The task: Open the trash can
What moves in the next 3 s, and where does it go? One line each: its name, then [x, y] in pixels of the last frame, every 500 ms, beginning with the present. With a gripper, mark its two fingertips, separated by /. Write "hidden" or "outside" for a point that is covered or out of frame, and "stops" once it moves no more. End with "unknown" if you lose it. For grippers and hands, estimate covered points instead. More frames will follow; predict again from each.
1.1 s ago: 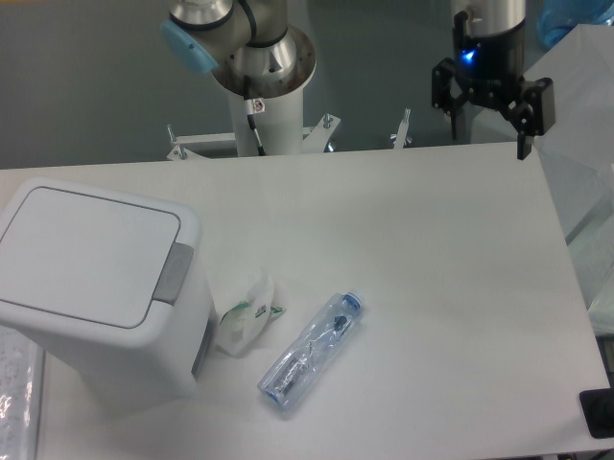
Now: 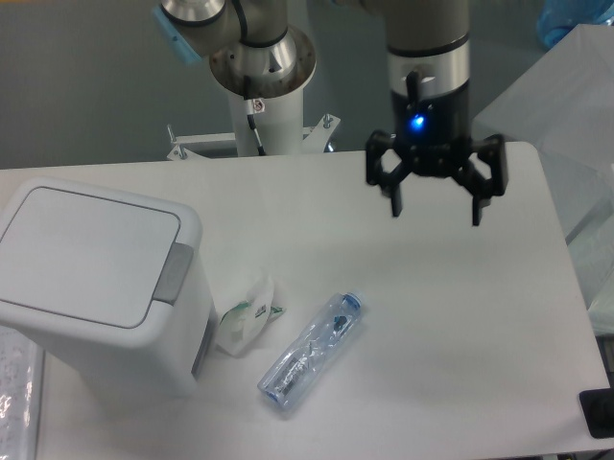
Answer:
white trash can lid: [84, 256] [84, 256] [84, 256] [84, 256] [84, 256] [52, 230] [19, 203]
black two-finger gripper: [396, 216]/[476, 225] [307, 253]/[388, 253] [232, 283]/[315, 275] [207, 288]/[290, 281] [183, 294]/[265, 287] [177, 295]/[258, 290] [176, 295]/[256, 291]

